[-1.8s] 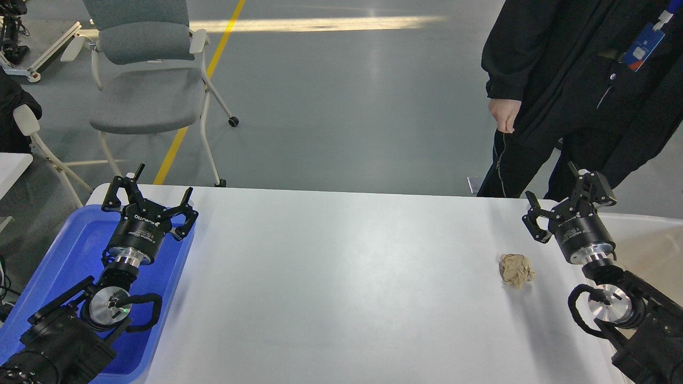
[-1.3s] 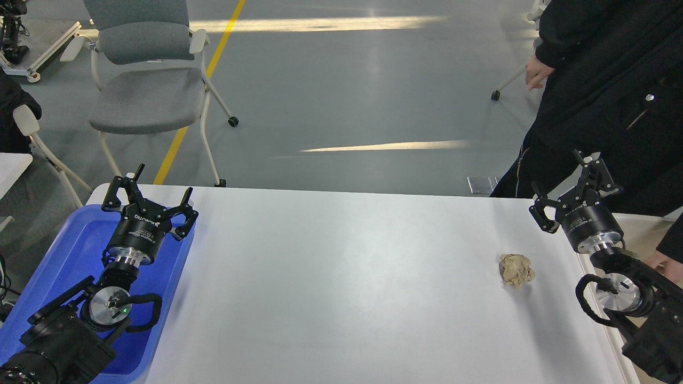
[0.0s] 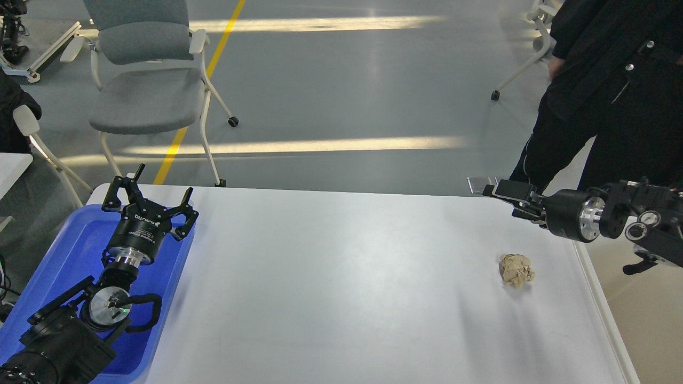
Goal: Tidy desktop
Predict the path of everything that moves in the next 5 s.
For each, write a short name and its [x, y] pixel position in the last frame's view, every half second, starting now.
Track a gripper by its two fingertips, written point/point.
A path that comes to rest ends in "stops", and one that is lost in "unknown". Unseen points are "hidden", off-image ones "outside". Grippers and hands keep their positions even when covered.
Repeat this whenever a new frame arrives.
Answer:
crumpled brown paper ball: [516, 270] [516, 270] [516, 270] [516, 270] [516, 270] [518, 269] [519, 268] [530, 248] [543, 224] [557, 200] [594, 188]
robot's right gripper: [484, 171]/[507, 193] [471, 214]/[503, 222] [475, 232]/[509, 233] [488, 245]/[524, 241] [489, 253]/[524, 248] [489, 257]/[525, 253] [507, 254]/[507, 254] [503, 253]/[503, 253] [506, 230]/[506, 230] [535, 190]/[535, 190] [550, 163]/[550, 163]

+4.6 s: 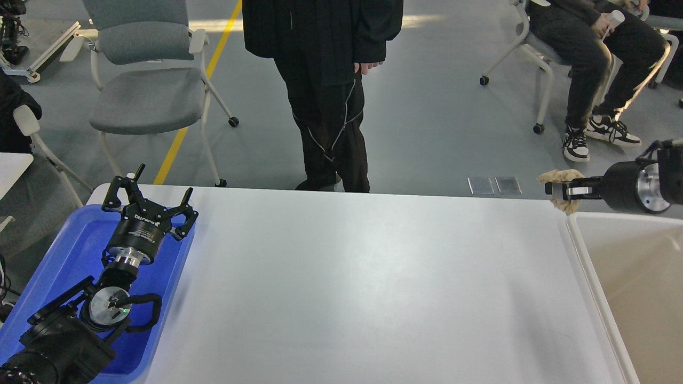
crumpled brown paper ball: [562, 190] [606, 187] [650, 183] hidden hidden hidden hidden [682, 302] hidden hidden hidden
robot's right gripper: [540, 180]/[540, 180] [554, 162]/[554, 162] [602, 163]/[602, 163] outside outside outside outside outside [668, 271]/outside [664, 258]/outside [651, 217]/[668, 253]

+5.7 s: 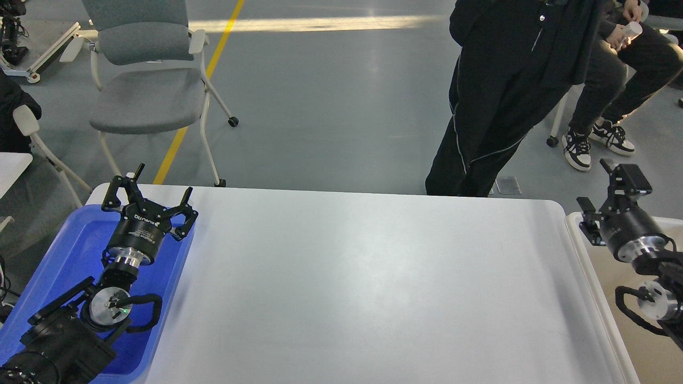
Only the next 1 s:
robot's right gripper: [617, 156]/[595, 191] [574, 156]/[542, 184] unknown

